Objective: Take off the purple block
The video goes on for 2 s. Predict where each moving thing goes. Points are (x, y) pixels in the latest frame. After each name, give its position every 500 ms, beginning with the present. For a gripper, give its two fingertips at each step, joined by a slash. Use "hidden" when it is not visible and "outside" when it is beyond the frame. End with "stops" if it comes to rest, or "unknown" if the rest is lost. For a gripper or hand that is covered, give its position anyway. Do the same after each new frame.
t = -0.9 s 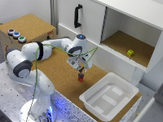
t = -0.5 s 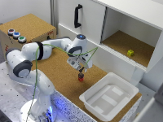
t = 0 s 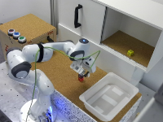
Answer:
gripper: (89, 73)/(82, 68) (91, 78)/(83, 73) (89, 78)/(85, 76) (88, 78)/(88, 78) (86, 74)/(86, 74)

